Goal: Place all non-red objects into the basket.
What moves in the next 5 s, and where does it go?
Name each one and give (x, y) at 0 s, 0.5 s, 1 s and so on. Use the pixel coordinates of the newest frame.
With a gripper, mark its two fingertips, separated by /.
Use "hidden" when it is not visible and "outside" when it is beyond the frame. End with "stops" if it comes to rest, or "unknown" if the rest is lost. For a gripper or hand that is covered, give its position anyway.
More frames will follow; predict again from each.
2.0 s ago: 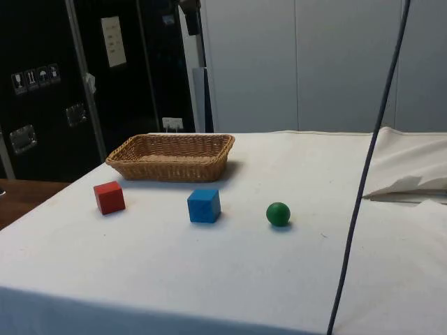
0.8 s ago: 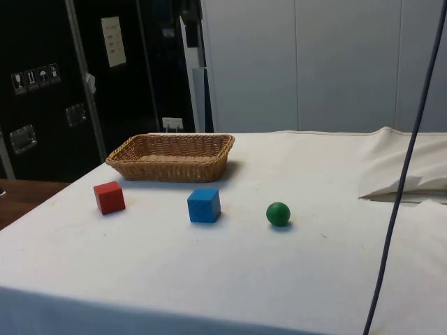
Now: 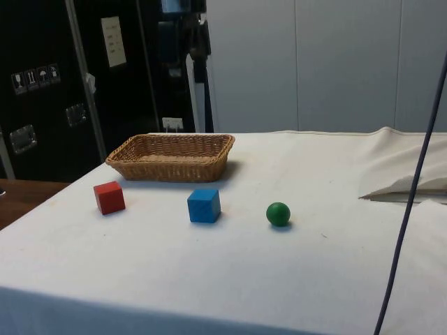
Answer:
blue cube: (204, 206) (204, 206) (204, 206) (204, 206) (204, 206) (204, 206) (204, 206) (204, 206) (204, 206) (205, 205) (203, 185)
robot gripper: (175, 77)/(200, 82) (181, 109)/(202, 108) (185, 149)/(201, 134) (189, 169)/(205, 152) (192, 187)/(207, 168) (193, 192)/(209, 173) (195, 199)/(211, 179) (198, 206)/(214, 186) (199, 215)/(212, 194) (202, 214)/(210, 198) (200, 195)/(209, 178)

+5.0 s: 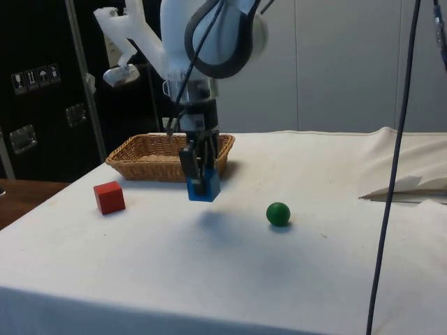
blue cube: (203, 185) (201, 170) (197, 154) (190, 149) (188, 144) (186, 140) (178, 139) (170, 138) (167, 140) (166, 143) (166, 146)
robot gripper: (200, 195)/(209, 178) (197, 179)/(207, 163) (193, 162)/(203, 147) (185, 157)/(197, 143) (183, 152)/(195, 138) (180, 147)/(192, 135) (173, 146)/(186, 134) (164, 145)/(178, 133) (160, 147)/(174, 135) (159, 150)/(174, 138) (158, 153)/(173, 141)

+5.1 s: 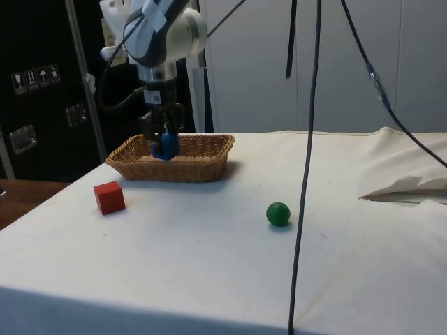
blue cube: (166, 147) (168, 156) stops
robot gripper: (158, 154)/(173, 142) (156, 152)/(180, 138) (157, 147)/(182, 134) (164, 142)/(189, 129) (171, 134)/(196, 123) (177, 121)/(203, 113) (181, 104)/(210, 104) (191, 112)/(216, 105) (198, 116)/(223, 107) (206, 119)/(229, 110) (215, 124)/(237, 115)

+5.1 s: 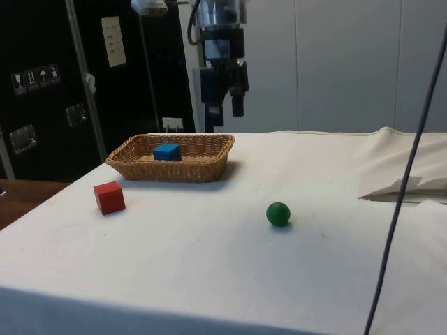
robot gripper: (217, 126)/(238, 116) (227, 128)/(244, 118) (237, 133)/(252, 122) (251, 138)/(263, 126) (267, 145)/(275, 133) (273, 156)/(279, 142) (280, 174)/(284, 157) (285, 190)/(288, 172) (286, 201)/(287, 182) (284, 210)/(285, 190) (281, 216)/(282, 195)

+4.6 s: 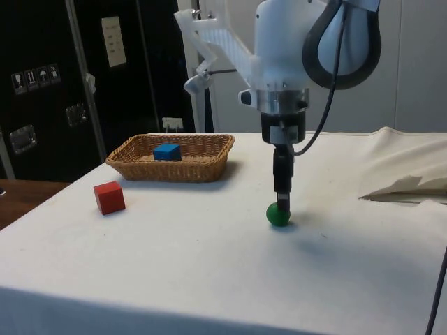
green ball: (278, 214) (278, 214) (278, 214) (278, 213) (277, 204) (276, 191) (275, 177) (275, 163) (262, 158) (251, 152) (240, 146)
robot gripper: (284, 211)/(284, 191) (280, 217)/(282, 196) (276, 222)/(279, 201) (275, 224)/(278, 206) (274, 217)/(277, 201) (273, 204)/(276, 188) (272, 189)/(275, 174) (272, 175)/(275, 161) (259, 170)/(263, 155) (247, 164)/(252, 150) (237, 158)/(242, 145)

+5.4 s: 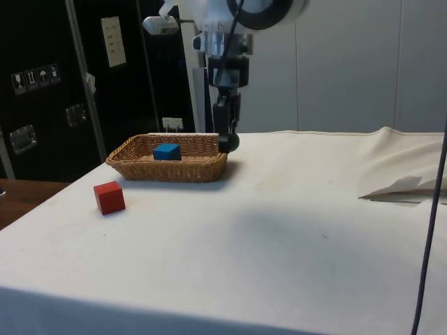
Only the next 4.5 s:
green ball: (228, 142) (215, 140) (207, 141) (198, 144) (199, 143) (200, 142) (202, 146) (203, 147) (203, 145) (200, 158)
robot gripper: (224, 153)/(230, 140) (211, 149)/(217, 138) (202, 151)/(209, 139) (193, 154)/(201, 142) (195, 152)/(203, 141) (196, 151)/(204, 140) (197, 156)/(205, 144) (198, 157)/(206, 145) (197, 155)/(206, 143) (194, 153)/(209, 140)

